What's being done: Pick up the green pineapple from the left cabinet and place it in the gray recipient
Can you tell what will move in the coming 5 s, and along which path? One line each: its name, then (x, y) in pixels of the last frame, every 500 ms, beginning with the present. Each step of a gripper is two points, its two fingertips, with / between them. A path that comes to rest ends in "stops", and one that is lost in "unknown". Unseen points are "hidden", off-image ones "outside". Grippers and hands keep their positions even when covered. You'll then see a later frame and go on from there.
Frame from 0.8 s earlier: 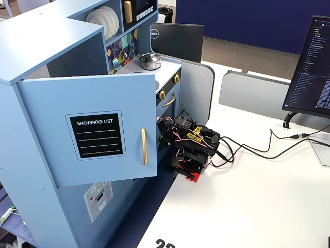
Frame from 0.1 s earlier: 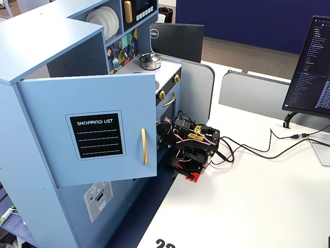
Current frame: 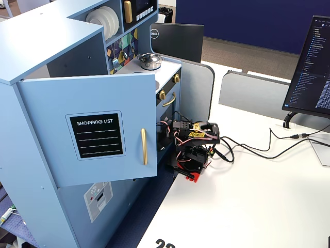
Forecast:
green toy pineapple: hidden hidden hidden hidden hidden hidden hidden hidden hidden (127, 70) (120, 72)
black robot gripper: (148, 151)/(150, 153) (135, 145)/(136, 147) (123, 130)/(124, 139) (118, 128)/(119, 140) (111, 128)/(113, 141) (107, 131)/(108, 139) (112, 128)/(113, 134) (122, 112)/(122, 118) (130, 84)/(129, 90) (126, 70)/(124, 77) (118, 73)/(116, 81)

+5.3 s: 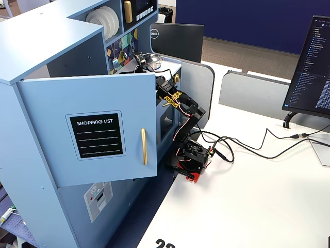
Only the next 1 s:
black robot gripper: (116, 73)/(113, 85) (137, 111)/(136, 118) (151, 144)/(152, 146)

